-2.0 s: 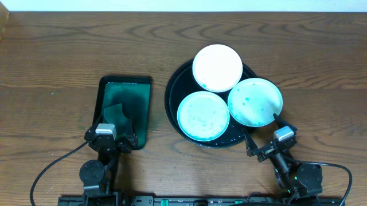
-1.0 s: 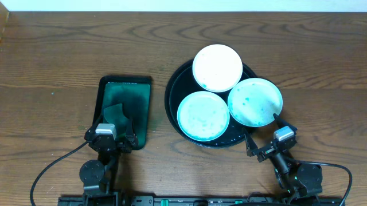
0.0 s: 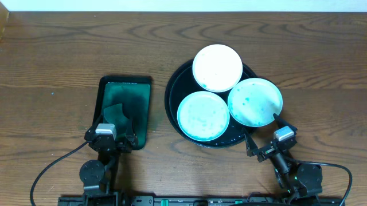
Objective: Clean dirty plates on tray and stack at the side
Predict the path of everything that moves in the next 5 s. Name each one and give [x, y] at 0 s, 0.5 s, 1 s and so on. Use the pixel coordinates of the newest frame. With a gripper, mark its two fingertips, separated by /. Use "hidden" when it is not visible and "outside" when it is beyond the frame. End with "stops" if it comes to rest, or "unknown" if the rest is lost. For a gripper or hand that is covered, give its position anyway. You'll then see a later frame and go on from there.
robot's left gripper: [103, 116]/[131, 117] [103, 116]/[131, 117] [103, 116]/[131, 117] [103, 116]/[131, 117] [103, 116]/[131, 117] [106, 115]/[134, 118] [115, 118]/[140, 117] [125, 116]/[147, 108] [106, 127]/[130, 116] [104, 126]/[126, 115] [123, 123]/[124, 122]
robot's right gripper: [244, 128]/[272, 115] [244, 128]/[272, 115] [244, 128]/[272, 115] [244, 128]/[272, 115] [244, 128]/[272, 115] [245, 127]/[274, 114] [243, 125]/[269, 114] [227, 104]/[242, 102] [222, 127]/[233, 125] [226, 116]/[226, 116] [226, 116]/[226, 116]

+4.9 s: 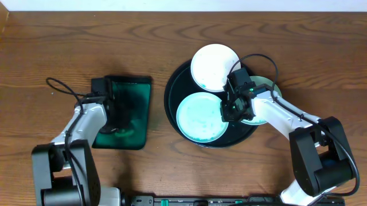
light green plate: [202, 117] [202, 117] [202, 117] [202, 117] [202, 117] [202, 117] [202, 117] [206, 112] [210, 105] [214, 98] [216, 100]
green sponge: [119, 122] [121, 119] [144, 108] [184, 106] [212, 113] [192, 113] [203, 114] [181, 116] [150, 117] [118, 118] [118, 118]
robot's left gripper: [119, 124]/[124, 122] [120, 118]/[122, 117] [123, 114]/[124, 113] [191, 108]/[192, 108] [220, 118]/[221, 117] [186, 114]/[187, 113] [211, 114]/[212, 114] [173, 103]/[175, 103] [116, 115]/[117, 115] stops
robot's right gripper: [226, 116]/[226, 116] [226, 116]/[226, 116] [226, 116]/[226, 116] [226, 115]/[226, 115] [226, 115]/[226, 115] [226, 115]/[226, 115] [226, 115]/[226, 115] [226, 115]/[226, 115] [236, 95]/[236, 95] [235, 87]/[235, 87] [235, 88]/[235, 88]

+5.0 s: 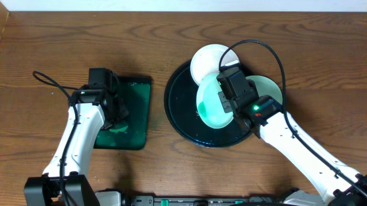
light green plate: [216, 100] [213, 102] [210, 105] [208, 97] [206, 93] [204, 91] [206, 87] [215, 84] [294, 90] [308, 104] [307, 107]
green sponge: [118, 118] [118, 118] [118, 118] [120, 125] stops
robot's left gripper: [115, 118]/[117, 117] [115, 118]/[117, 117] [116, 117]/[117, 117] [109, 121]/[126, 113] [108, 113]/[125, 106] [103, 112]/[122, 104] [104, 113]/[122, 105] [106, 115]/[124, 107] [111, 118]/[129, 110] [112, 119]/[131, 112] [120, 128]/[127, 126]
robot's right gripper: [235, 88]/[235, 88] [241, 100]/[241, 100] [235, 102]/[235, 102] [237, 88]/[237, 88] [229, 87]/[229, 87] [220, 87]/[220, 87] [221, 83]/[221, 83] [240, 80]/[240, 80] [331, 102]/[331, 102] [320, 115]/[328, 123] [278, 100]/[294, 107]

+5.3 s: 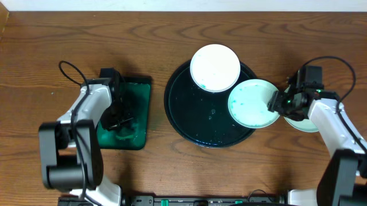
light green plate: [256, 104] [231, 113] [215, 119] [212, 120] [212, 119] [211, 119] [208, 118] [209, 118] stops
green sponge: [122, 126] [148, 111] [178, 106] [210, 111] [216, 111] [193, 117] [202, 108] [164, 112] [127, 115] [117, 119] [115, 122]
robot's left gripper: [124, 126]/[125, 126] [131, 110]/[133, 109] [185, 108]/[186, 107] [222, 108]/[223, 108] [225, 124]/[226, 123] [190, 121]/[192, 120] [204, 108]/[205, 108] [216, 116]/[218, 115] [133, 112]/[135, 112] [107, 122]/[109, 121] [109, 122]/[110, 121]
robot's right gripper: [269, 104]/[283, 110] [253, 111]/[253, 111] [237, 118]/[237, 118] [237, 118]/[237, 118] [237, 118]/[237, 118] [236, 118]/[236, 118] [233, 119]/[233, 119] [233, 119]/[233, 119] [234, 116]/[234, 116] [241, 83]/[241, 83] [237, 104]/[247, 103]

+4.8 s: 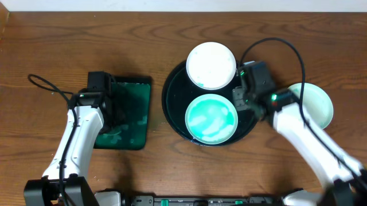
light green plate: [212, 119] [209, 118] [212, 114] [212, 114] [211, 114] [210, 109] [208, 94] [207, 89] [210, 87] [211, 87] [218, 92]
green sponge: [115, 122] [115, 122] [119, 129] stops
robot's left gripper: [109, 122]/[110, 121] [109, 122]/[115, 119] [104, 125]/[123, 115] stops
robot's right gripper: [239, 94]/[247, 92] [231, 110]/[236, 110] [236, 106]/[236, 106] [238, 90]/[240, 90] [231, 104]/[237, 104] [234, 102]/[234, 102] [233, 83]/[233, 83] [216, 81]/[216, 81] [219, 79]/[219, 79] [220, 79]/[220, 79] [239, 78]/[239, 78]

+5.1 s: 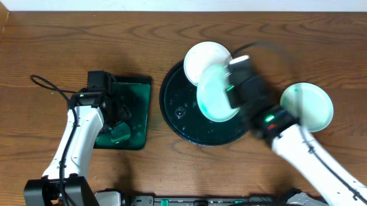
light green plate: [220, 93] [291, 89] [307, 106] stops
white plate: [209, 65] [209, 65] [209, 65] [209, 65] [209, 68] [212, 84] [211, 110] [210, 112] stops
green sponge: [119, 129] [119, 129] [119, 129] [119, 129] [119, 129] [119, 129] [119, 129] [120, 129] [143, 121] [194, 106] [209, 108]
rectangular basin of green water: [122, 112] [122, 112] [122, 112] [122, 112] [122, 112] [122, 112] [121, 112] [122, 112] [129, 114] stops
robot's left gripper: [104, 126]/[124, 115] [104, 126]/[124, 115] [104, 126]/[124, 115] [104, 126]/[124, 115] [104, 126]/[124, 115] [104, 125]/[124, 115] [105, 121]/[120, 113] [117, 122]/[121, 120] [142, 111]/[143, 111] [200, 106]/[201, 106] [219, 104]/[220, 104]
robot's right gripper: [242, 78]/[242, 78] [320, 98]/[320, 98] [325, 89]/[336, 99] [230, 66]/[246, 63] [228, 67]/[235, 67] [239, 80]/[239, 80] [235, 110]/[235, 110] [234, 110]/[234, 110] [232, 108]/[232, 108] stops

